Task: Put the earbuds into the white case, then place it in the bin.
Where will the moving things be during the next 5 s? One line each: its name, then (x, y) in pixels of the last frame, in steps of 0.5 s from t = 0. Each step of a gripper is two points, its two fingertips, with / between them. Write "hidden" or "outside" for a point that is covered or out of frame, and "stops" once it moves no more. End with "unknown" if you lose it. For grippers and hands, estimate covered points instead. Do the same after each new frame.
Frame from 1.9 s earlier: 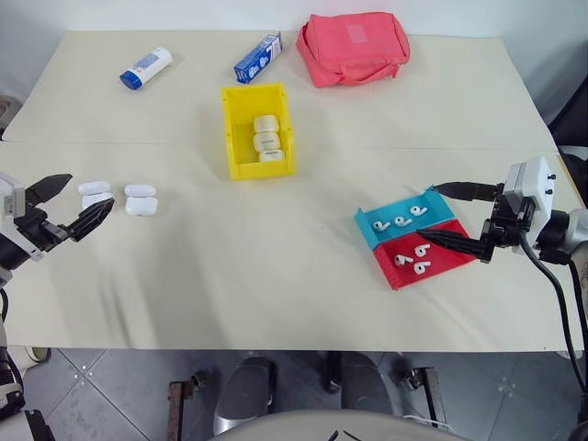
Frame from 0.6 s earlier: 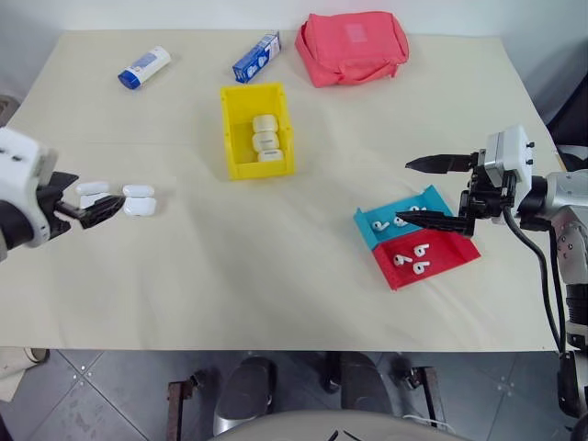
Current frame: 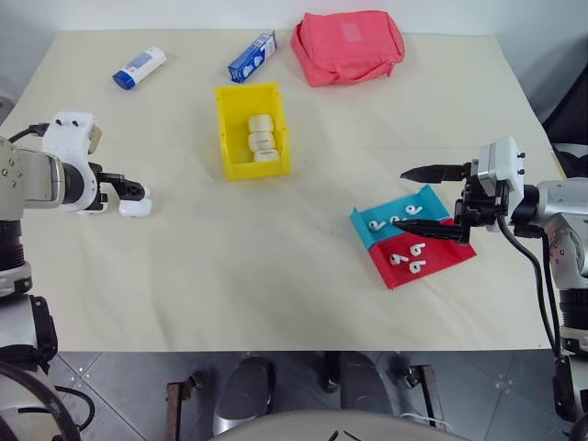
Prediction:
white earbud charging case: (139, 200) (139, 200) (139, 200) (139, 200) (186, 164) (281, 135) (350, 172) (340, 216) (336, 225) stops
left gripper: (125, 184)/(145, 194) (130, 196)/(153, 210) (137, 192)/(160, 205) (138, 192)/(159, 206) (180, 159)/(203, 181) (273, 127)/(298, 163) (344, 156)/(362, 202) (337, 197)/(348, 246) (334, 205)/(345, 255) (331, 204)/(344, 254) (329, 207)/(342, 257)
right gripper: (401, 175)/(391, 222) (400, 186)/(391, 232) (401, 185)/(394, 231) (402, 183)/(394, 229) (414, 178)/(404, 225) (436, 194)/(420, 239) (454, 232)/(431, 274) (446, 251)/(435, 277) (438, 245)/(434, 265) (426, 241)/(427, 260) (421, 241)/(424, 261)

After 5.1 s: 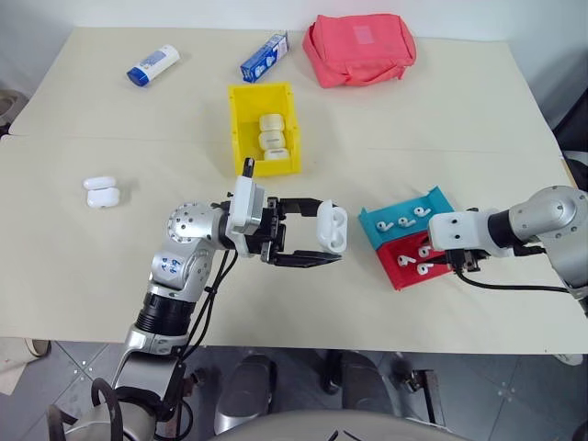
white earbud charging case: (332, 227) (330, 227) (329, 226) (329, 221) (337, 214) (340, 199) (334, 201) (336, 213) (332, 211) (327, 199) (310, 176)
white earbud: (425, 251) (425, 251) (424, 249) (423, 220) (380, 167) (356, 171) (340, 179) (345, 204) (341, 203) (334, 190) (316, 168)
left gripper: (329, 208)/(342, 257) (326, 209)/(339, 257) (325, 208)/(339, 256) (323, 205)/(340, 250) (334, 199)/(347, 244) (335, 186)/(350, 231) (331, 187)/(345, 233) (334, 199)/(345, 243) (330, 196)/(340, 240) (324, 185)/(337, 228) (306, 166)/(323, 204)
right gripper: (420, 242)/(424, 261) (419, 238)/(423, 257) (417, 243)/(420, 255) (419, 212)/(416, 227) (378, 159)/(372, 174) (353, 163)/(346, 177) (337, 170)/(331, 185) (344, 195)/(337, 210) (345, 195)/(337, 220) (386, 192)/(373, 224) (500, 229)/(479, 252)

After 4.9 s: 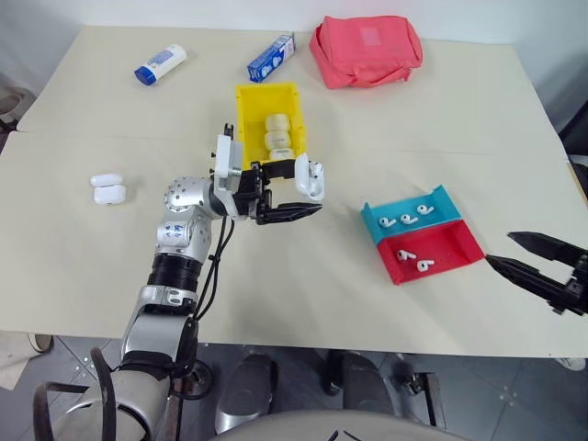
white earbud charging case: (310, 177) (311, 170) (315, 188) (314, 193) (312, 195) (311, 194) (310, 193) (310, 192) (311, 189) (312, 185) (315, 185)
white earbud: (315, 169) (318, 162) (319, 179) (318, 184) (317, 186) (316, 184) (314, 183) (313, 182) (314, 179) (316, 175) (319, 175)
white earbud: (409, 220) (405, 218) (403, 217) (402, 218) (402, 220) (401, 220) (401, 220) (401, 220) (401, 220) (400, 220) (402, 206)
left gripper: (306, 167)/(322, 206) (307, 160)/(326, 198) (309, 177)/(330, 215) (308, 181)/(330, 219) (307, 183)/(328, 221) (306, 182)/(329, 220) (304, 182)/(327, 219) (304, 181)/(326, 218) (305, 177)/(327, 214) (306, 174)/(329, 210) (309, 175)/(331, 211)
right gripper: (507, 234)/(485, 256) (469, 207)/(453, 233) (421, 203)/(415, 223) (406, 205)/(402, 223) (400, 208)/(396, 225) (396, 209)/(394, 226) (396, 210)/(395, 227) (397, 210)/(397, 228) (397, 211)/(397, 227) (397, 213)/(396, 227) (398, 201)/(396, 213)

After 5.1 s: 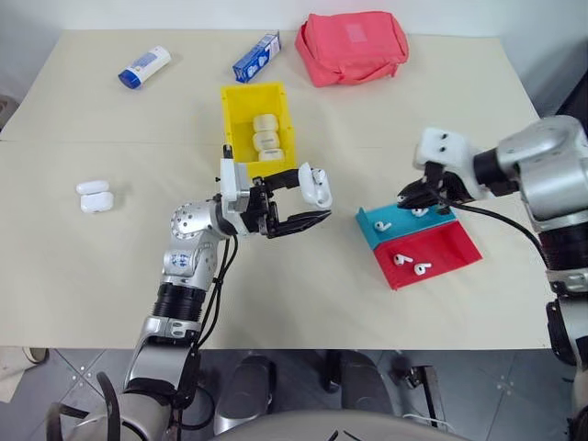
white earbud charging case: (315, 186) (328, 186) (336, 183) (336, 179) (337, 184) (335, 186) (333, 181) (335, 175) (334, 159) (332, 143) (317, 134)
white earbud: (320, 176) (334, 177) (344, 175) (343, 171) (345, 176) (344, 177) (340, 174) (342, 171) hidden hidden hidden
white earbud: (402, 199) (383, 163) (350, 162) (345, 175) (345, 186) (344, 191) (339, 191) (341, 187) hidden hidden hidden
left gripper: (310, 176)/(332, 212) (323, 174)/(341, 214) (333, 171)/(349, 212) (333, 169)/(348, 208) (334, 174)/(348, 213) (333, 175)/(347, 214) (331, 171)/(344, 211) (333, 162)/(344, 201) (331, 146)/(343, 183) (329, 130)/(343, 166) (308, 118)/(326, 153)
right gripper: (399, 194)/(397, 206) (381, 157)/(376, 170) (349, 157)/(344, 169) (344, 170)/(338, 182) (344, 180)/(337, 193) (342, 185)/(336, 198) (360, 179)/(347, 203) (400, 180)/(387, 201) (397, 185)/(386, 204) (394, 190)/(385, 206) (408, 188)/(395, 217)

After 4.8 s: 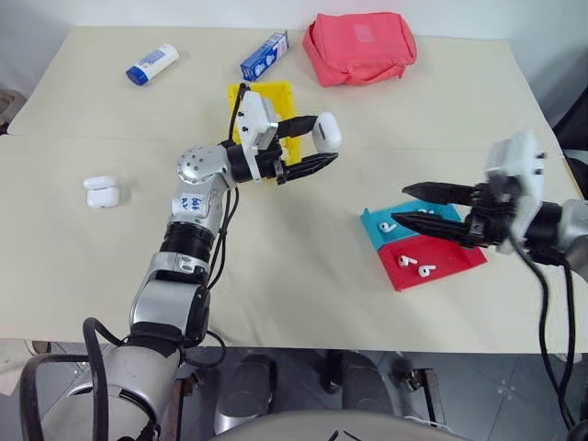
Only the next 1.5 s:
white earbud charging case: (326, 133) (304, 136) (282, 139) (273, 141)
left gripper: (322, 121)/(339, 155) (287, 113)/(307, 149) (251, 105)/(275, 143) (229, 123)/(250, 165)
right gripper: (401, 190)/(390, 215) (417, 185)/(402, 220) (432, 180)/(413, 225) (440, 185)/(421, 234)

